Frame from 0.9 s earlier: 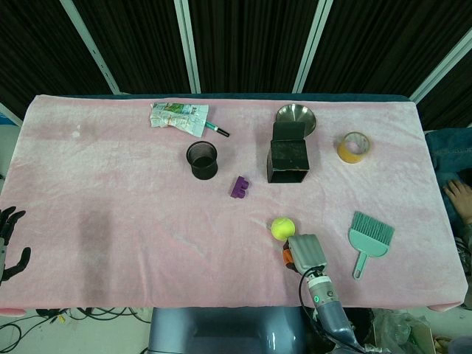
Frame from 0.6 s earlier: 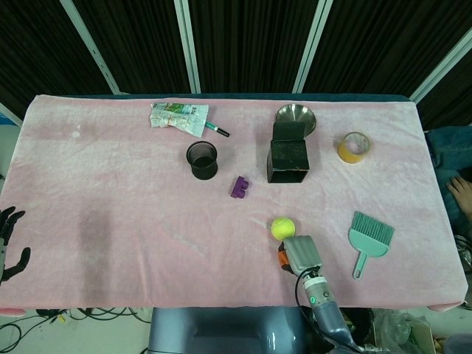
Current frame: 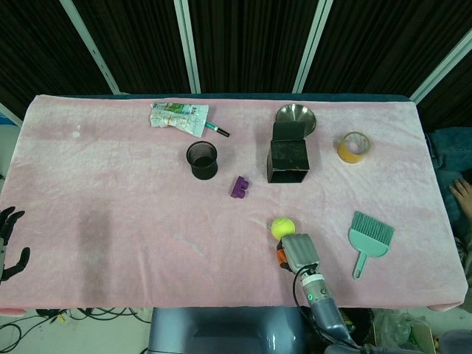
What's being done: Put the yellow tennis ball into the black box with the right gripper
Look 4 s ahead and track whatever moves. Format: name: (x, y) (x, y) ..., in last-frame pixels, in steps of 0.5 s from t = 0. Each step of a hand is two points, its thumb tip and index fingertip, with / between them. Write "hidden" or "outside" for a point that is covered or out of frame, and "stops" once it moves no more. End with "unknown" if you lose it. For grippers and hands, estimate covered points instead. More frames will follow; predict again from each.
yellow tennis ball: (283, 229) (282, 224) (282, 209) (285, 195) (286, 181) (285, 173) hidden (288, 166) (288, 166)
right robot hand: (281, 243)/(286, 251) (279, 239)/(284, 246) (275, 222)/(281, 229) (277, 206)/(283, 212) (280, 190)/(285, 196) (281, 179)/(287, 185) (281, 177)/(286, 183) (279, 181)/(285, 187) (284, 196)/(289, 202)
human hand: (471, 184)/(460, 179) (471, 182)/(462, 177) (471, 181)/(462, 176) (462, 180)/(450, 180) (456, 180)/(444, 182) (457, 180)/(445, 183) (457, 180)/(445, 182) (457, 180)/(445, 182) outside

